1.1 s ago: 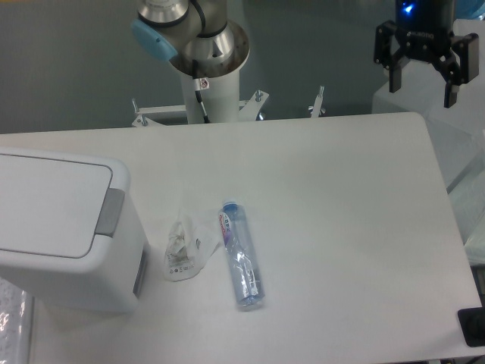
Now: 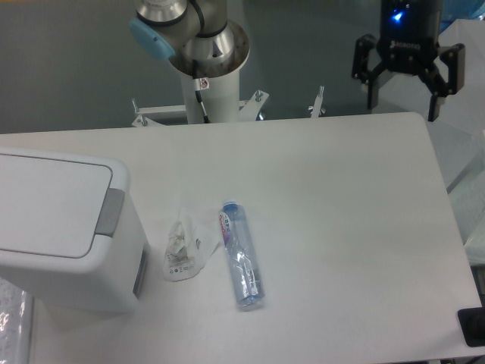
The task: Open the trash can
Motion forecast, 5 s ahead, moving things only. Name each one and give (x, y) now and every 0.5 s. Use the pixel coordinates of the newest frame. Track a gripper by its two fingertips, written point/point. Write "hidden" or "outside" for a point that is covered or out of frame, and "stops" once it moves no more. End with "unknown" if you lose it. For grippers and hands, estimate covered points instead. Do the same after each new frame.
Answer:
gripper: (434, 116)/(376, 105) (406, 163)/(343, 157) (344, 193)/(279, 189) (268, 210)/(203, 209) (195, 228)/(131, 224) (181, 228)/(120, 224) (178, 223)/(118, 219) (174, 224)/(114, 219) stops

